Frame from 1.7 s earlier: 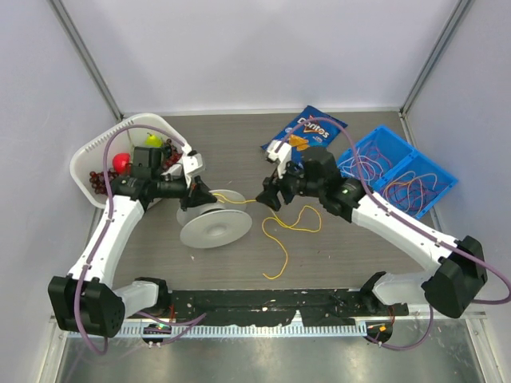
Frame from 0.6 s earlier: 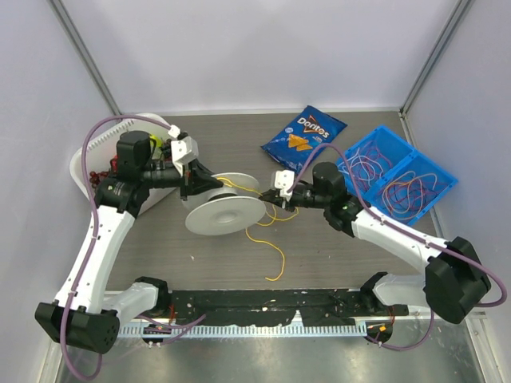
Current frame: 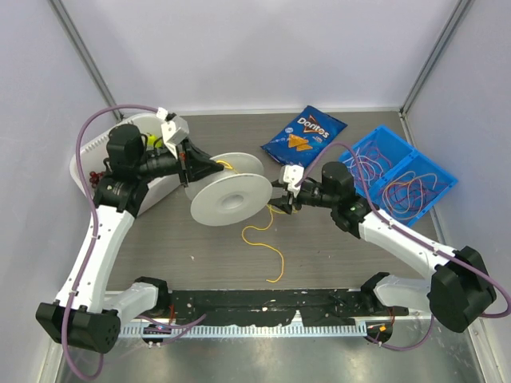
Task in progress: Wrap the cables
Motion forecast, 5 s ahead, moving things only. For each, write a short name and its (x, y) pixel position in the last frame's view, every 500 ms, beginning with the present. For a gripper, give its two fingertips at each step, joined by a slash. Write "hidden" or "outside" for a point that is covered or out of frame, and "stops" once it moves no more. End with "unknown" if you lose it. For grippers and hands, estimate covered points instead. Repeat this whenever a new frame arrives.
white perforated spool: (229, 189) (231, 168) (233, 156) (231, 136) (234, 132) (240, 155) (245, 178) (248, 171) (250, 132) (248, 100) (245, 64)
yellow cable: (260, 217) (256, 210) (259, 204) (256, 197) (252, 201) (257, 205) (265, 204) (273, 192) (278, 168) (266, 150) (255, 127)
robot's left gripper: (223, 164)/(223, 165) (218, 133)/(219, 133) (219, 129)/(219, 130) (212, 109)/(213, 110) (220, 109)/(221, 109) (222, 139)/(223, 139) (238, 174)/(239, 174) (240, 151)/(240, 152) (231, 100)/(231, 101) (225, 76)/(226, 76) (211, 34)/(212, 35)
robot's right gripper: (266, 200)/(269, 185) (277, 200)/(285, 182) (277, 193)/(286, 176) (279, 188)/(279, 188) (260, 199)/(260, 199) (262, 186)/(262, 186) (271, 156)/(271, 156) (288, 153)/(288, 151) (292, 171)/(301, 156) (296, 188)/(312, 171) (297, 201)/(313, 183)

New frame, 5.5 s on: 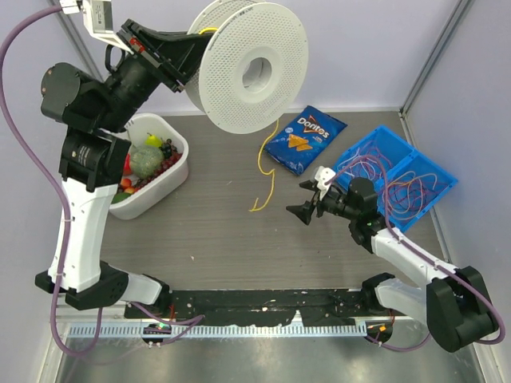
white perforated spool: (247, 64) (249, 62) (236, 83) (227, 125) (239, 146) (241, 158) (245, 187) (256, 205) (257, 194) (248, 167) (235, 137)
yellow cable: (259, 136) (269, 136) (267, 145) (256, 164) (257, 175) (253, 185) (248, 178) (247, 164) (257, 153) (272, 137) (284, 122)
robot's left gripper: (212, 32)/(213, 33) (214, 30)/(215, 31) (202, 51)/(203, 51) (213, 115)/(214, 115) (223, 117)/(224, 117) (226, 126)/(227, 126) (236, 168)/(237, 168) (256, 177)/(257, 178) (256, 179)/(257, 180) (255, 171)/(256, 171) (212, 114)/(212, 114)
robot's right gripper: (287, 207)/(298, 185) (273, 215)/(273, 214) (284, 220)/(284, 220) (284, 227)/(284, 226) (280, 231)/(280, 230) (267, 237)/(267, 237) (259, 186)/(259, 186) (271, 144)/(272, 144) (298, 125)/(298, 125) (313, 119)/(313, 118) (335, 132)/(335, 132)

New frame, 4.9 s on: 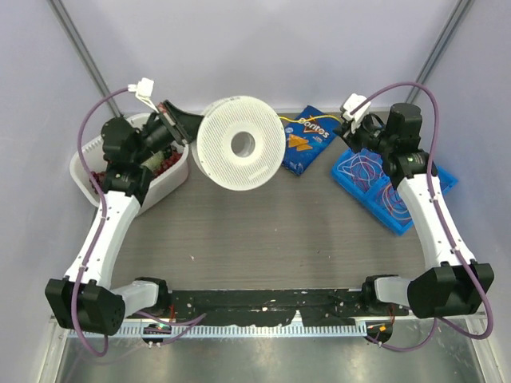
white perforated spool: (239, 143) (225, 121) (217, 107) (200, 79) (201, 72) (201, 69) (200, 70) (201, 72) (201, 73) (205, 77) (212, 81)
yellow cable: (286, 123) (275, 123) (265, 125) (221, 133) (235, 123) (241, 122) (236, 129) (234, 130) (235, 129) (244, 129) (248, 134)
robot's left gripper: (216, 118)/(216, 118) (193, 93)/(193, 93) (187, 84)/(187, 84) (166, 57)/(166, 57) (163, 49)/(163, 49) (163, 48)/(164, 48) (164, 52)/(164, 52) (164, 53)/(164, 53) (165, 56)/(165, 56) (170, 60)/(170, 59) (177, 62)/(177, 62)
robot's right gripper: (334, 129)/(334, 129) (324, 147)/(325, 147) (302, 166)/(302, 166) (296, 174)/(305, 159) (283, 180)/(291, 164) (268, 175)/(276, 163) (260, 162)/(266, 160) (261, 165)/(267, 163) (272, 175)/(279, 162) (264, 190)/(266, 173) (263, 184)/(263, 170)

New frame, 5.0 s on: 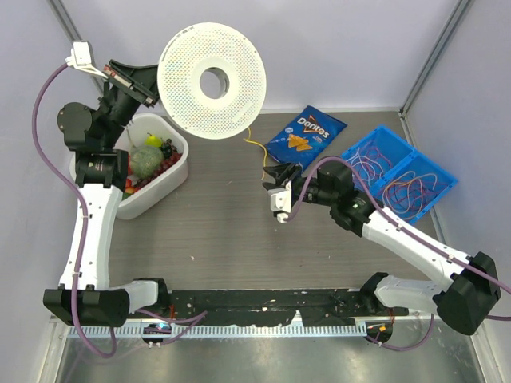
white perforated spool: (212, 81) (212, 81) (214, 83) (214, 83) (216, 85) (222, 99) (250, 148) (249, 152) (246, 146) (242, 141) (234, 122)
yellow cable: (248, 134) (251, 133) (249, 135) (250, 136) (255, 136) (238, 150) (233, 168) (243, 158) (254, 143) (265, 128) hidden
robot's left gripper: (177, 62)/(177, 62) (178, 63)/(178, 62) (179, 63)/(179, 63) (181, 64)/(181, 63) (182, 65)/(183, 65) (192, 81)/(193, 81) (230, 127)/(231, 127) (240, 158)/(240, 158) (246, 160)/(247, 160) (219, 116)/(220, 116) (206, 101)/(206, 100)
robot's right gripper: (263, 183)/(263, 169) (264, 185)/(263, 173) (264, 180)/(264, 177) (263, 177)/(262, 173) (262, 176)/(262, 176) (251, 203)/(251, 203) (229, 207)/(229, 206) (234, 146)/(234, 145) (276, 98)/(276, 98) (304, 102)/(304, 102) (286, 127)/(286, 127)

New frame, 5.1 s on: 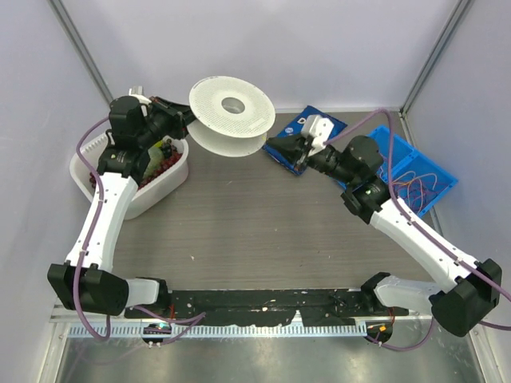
white perforated spool: (232, 117) (239, 115) (247, 111) (254, 110) (255, 113) (253, 117) (250, 119) (247, 121) stops
robot's left gripper: (204, 109)/(204, 108) (213, 121)/(214, 119) (220, 110)/(220, 109) (231, 108)/(231, 107) (235, 114)/(236, 113) (232, 117)/(233, 117) (231, 123)/(233, 119) (233, 142)/(237, 134) (234, 148)/(240, 138) (234, 147)/(241, 137) (234, 145)/(240, 134)
robot's right gripper: (269, 139)/(269, 139) (236, 153)/(236, 153) (247, 127)/(247, 126) (258, 120)/(258, 120) (259, 123)/(259, 123) (255, 124)/(255, 124) (254, 123)/(254, 122) (254, 125)/(254, 125) (254, 130)/(254, 130) (254, 134)/(255, 131) (255, 141)/(255, 137)

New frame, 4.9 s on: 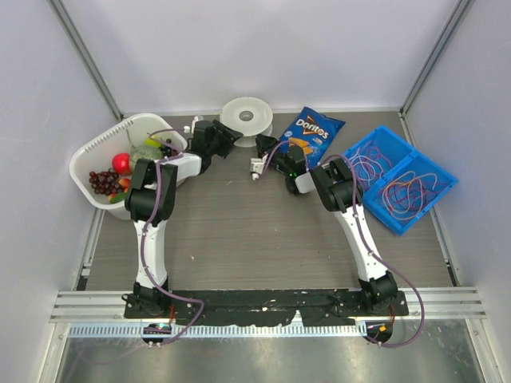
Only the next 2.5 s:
robot's left gripper: (234, 145)/(240, 134) (233, 142)/(240, 131) (232, 131)/(241, 119) (222, 122)/(240, 110) (206, 100)/(233, 102) (194, 176)/(220, 181)
robot's right gripper: (255, 140)/(255, 136) (254, 146)/(256, 139) (253, 140)/(256, 130) (263, 105)/(272, 90) (301, 97)/(324, 78) (335, 164)/(359, 158)

